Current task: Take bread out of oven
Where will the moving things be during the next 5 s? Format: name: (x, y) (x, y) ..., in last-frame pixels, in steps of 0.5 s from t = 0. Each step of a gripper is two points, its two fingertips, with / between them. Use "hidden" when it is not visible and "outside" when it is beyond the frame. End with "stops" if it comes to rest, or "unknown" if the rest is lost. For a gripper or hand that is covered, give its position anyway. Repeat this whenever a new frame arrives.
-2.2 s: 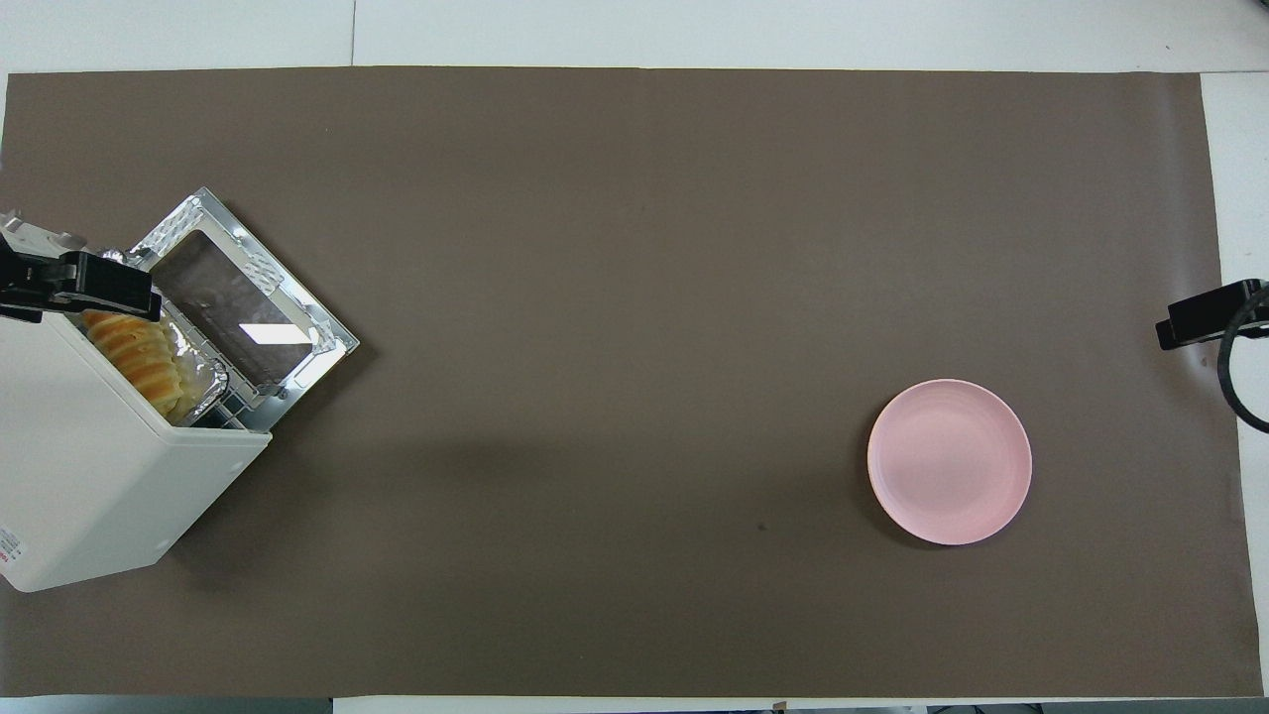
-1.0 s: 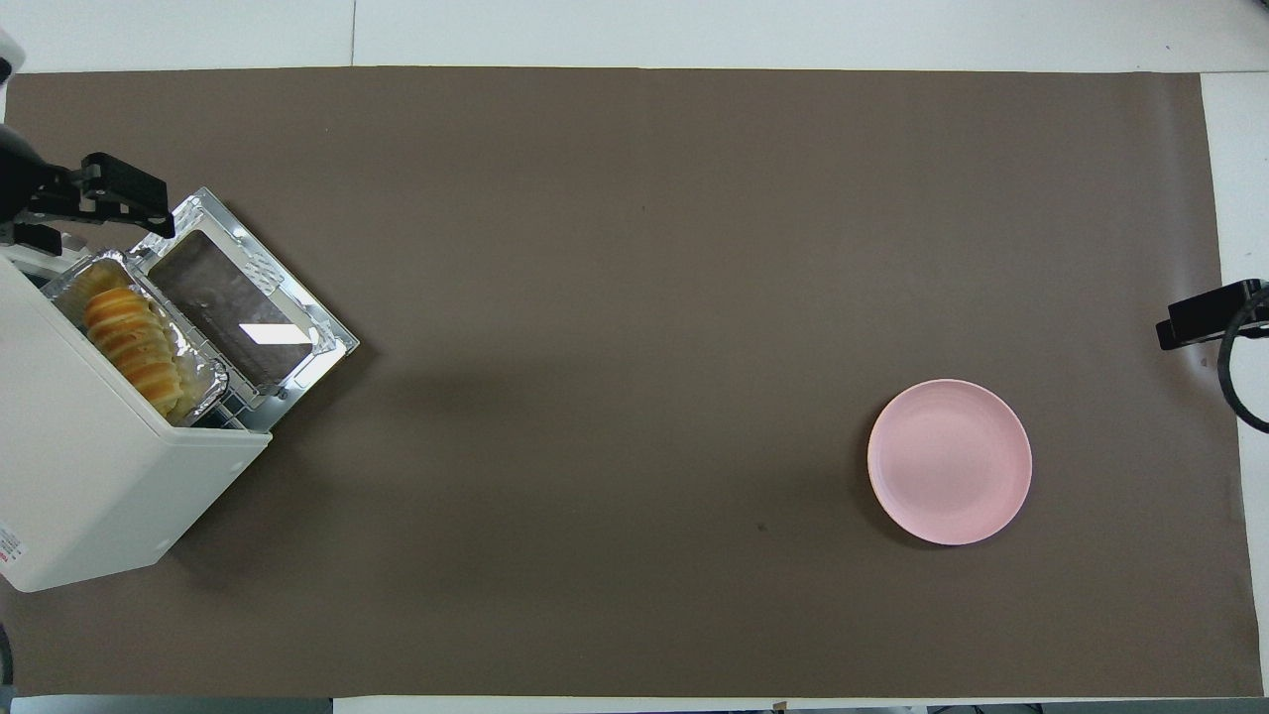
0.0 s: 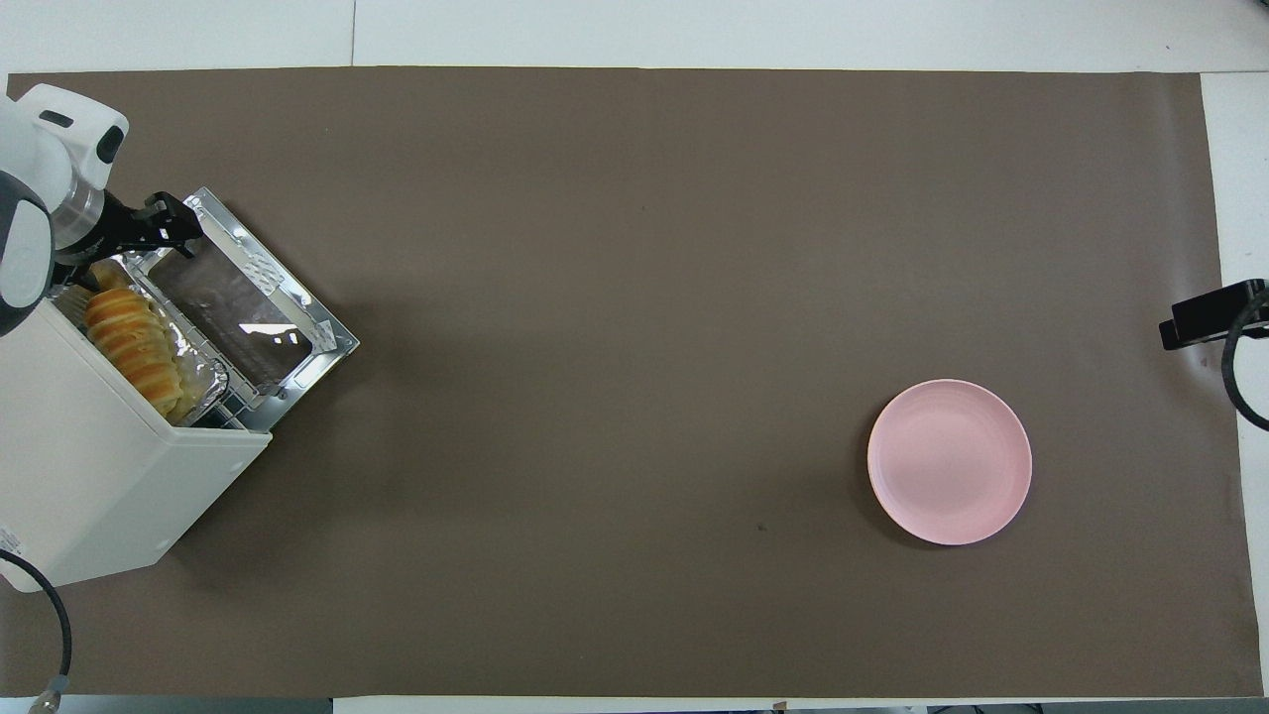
foil tray: (135, 339) (136, 339) (141, 340) (160, 334) (266, 301) (455, 292) (575, 339) (586, 342) stops
golden ridged bread roll: (133, 349) (134, 349) (141, 349) (162, 331) (177, 309) hidden (585, 333) (595, 339) stops
robot's left gripper: (178, 244)/(89, 275) (205, 260)/(130, 302) (219, 273)/(153, 314) (192, 297)/(188, 299) (288, 217)/(286, 217) (552, 279)/(551, 279) (634, 326)/(633, 325) (647, 330)/(625, 327) (576, 256)/(493, 260) (274, 237)/(168, 252) (174, 289)/(61, 307)
robot's right gripper: outside/(1173, 335) outside/(1170, 335) outside/(1170, 335) outside/(1170, 335) outside/(1170, 335) outside/(1169, 336) outside/(1165, 340) (1264, 331)/(1152, 342) (1178, 321)/(1068, 329) (949, 307)/(852, 308) (782, 327)/(700, 319)

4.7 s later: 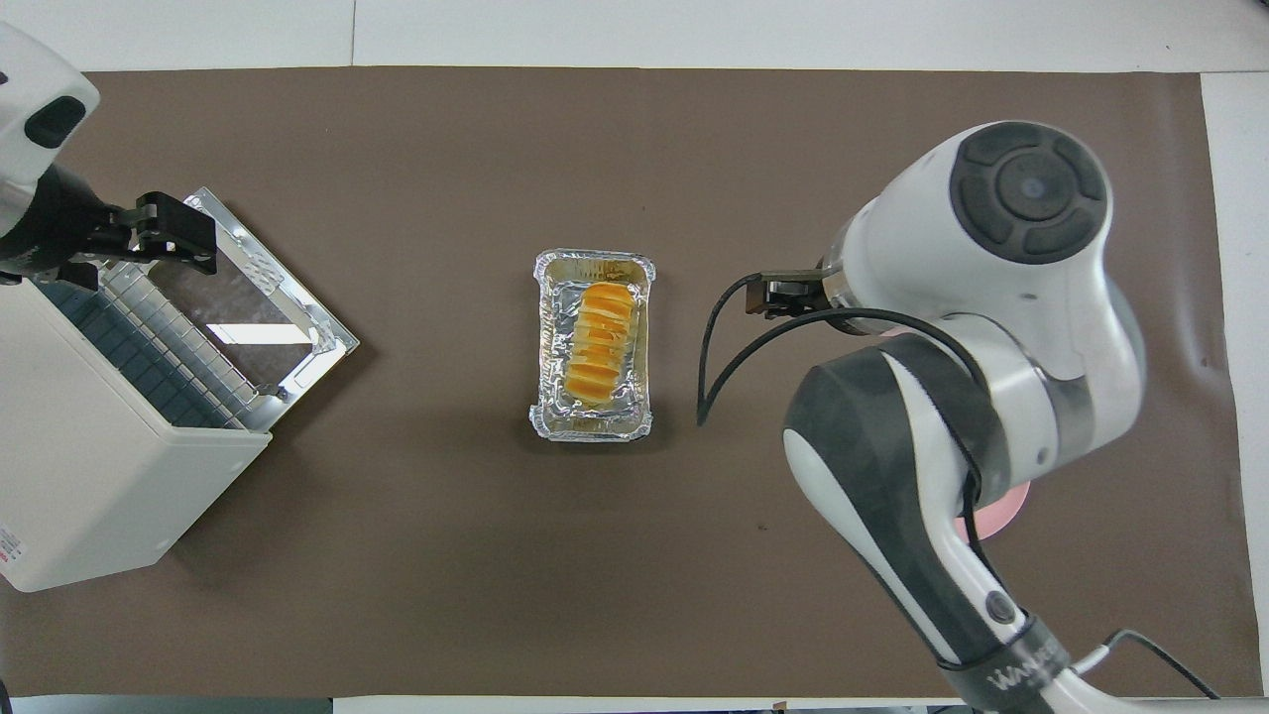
foil tray: (593, 345) (593, 345) (593, 345) (593, 345) (593, 344) (600, 331) (663, 280) (812, 234) (890, 231) stops
golden ridged bread roll: (601, 343) (601, 343) (601, 343) (603, 343) (603, 341) (608, 329) (668, 285) (810, 239) (886, 231) stops
robot's left gripper: (204, 257)/(93, 274) (164, 299)/(49, 315) (130, 313)/(16, 323) (138, 340)/(20, 346) (144, 326)/(29, 333) (142, 337)/(27, 344) stops
robot's right gripper: (871, 312)/(780, 308) (726, 336)/(648, 325) (686, 331)/(616, 321) (680, 327)/(624, 320) (648, 322)/(645, 322) (653, 313)/(652, 312) (713, 260)/(712, 260) (893, 199)/(891, 199) (940, 205)/(939, 205) (942, 202)/(940, 202) (942, 202)/(926, 203)

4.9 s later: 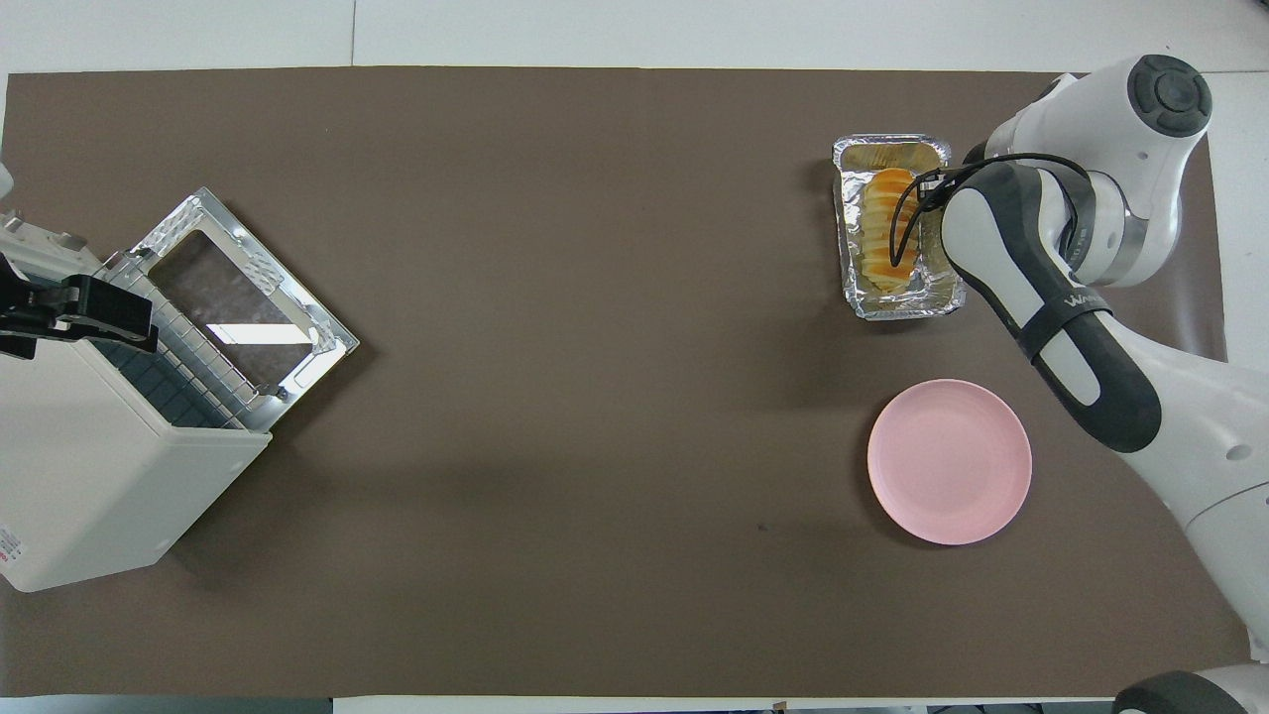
golden ridged bread roll: (890, 226) (882, 228) (882, 228) (882, 228) (880, 228) (881, 226) (895, 226) (943, 261) (970, 359) (951, 421) (935, 435)
robot's right gripper: (939, 202)/(929, 202) (964, 196)/(904, 200) (944, 203)/(875, 209) (917, 217)/(850, 227) (899, 224)/(862, 230) (886, 224)/(877, 226) (902, 217)/(894, 218) (948, 247)/(939, 248) (985, 364)/(976, 365) (958, 421)/(950, 422) (940, 432)/(931, 433)

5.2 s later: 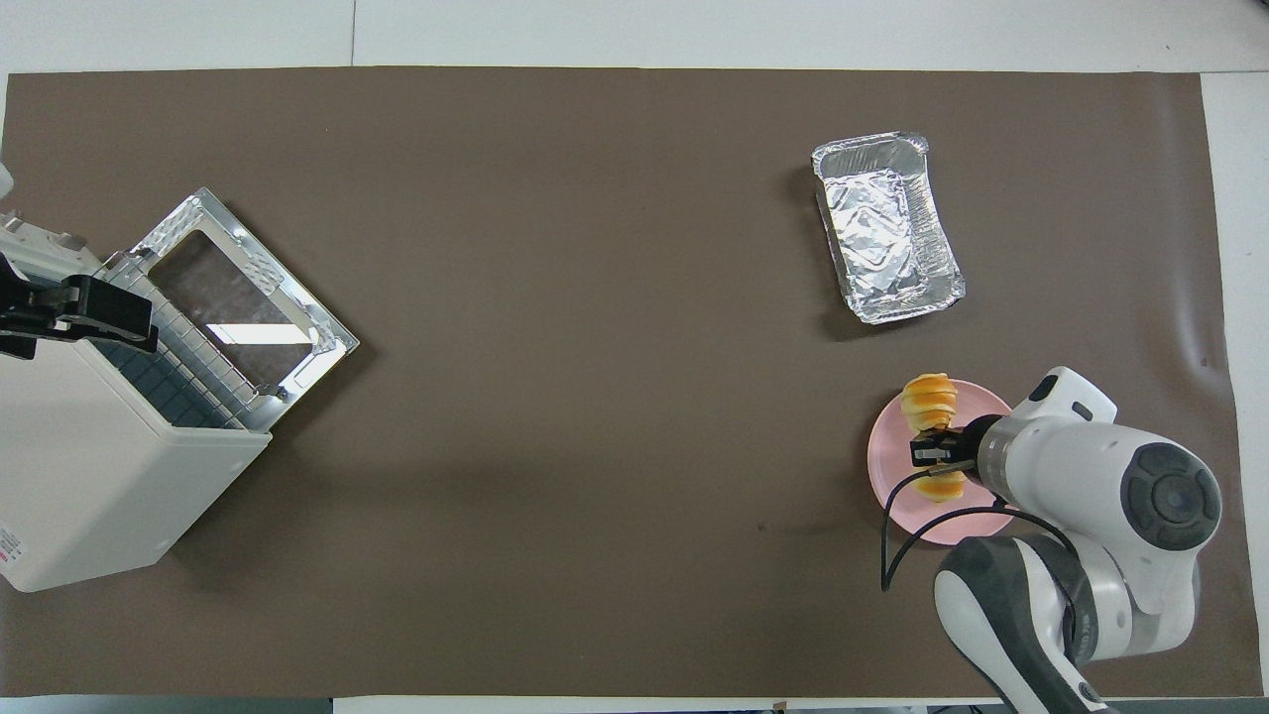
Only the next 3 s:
robot's right gripper: (939, 433)/(931, 434) (967, 432)/(909, 440) (1002, 403)/(922, 416) (1123, 342)/(1023, 360) (1258, 346)/(1145, 362) (1245, 332)/(1134, 348) outside/(1156, 349)

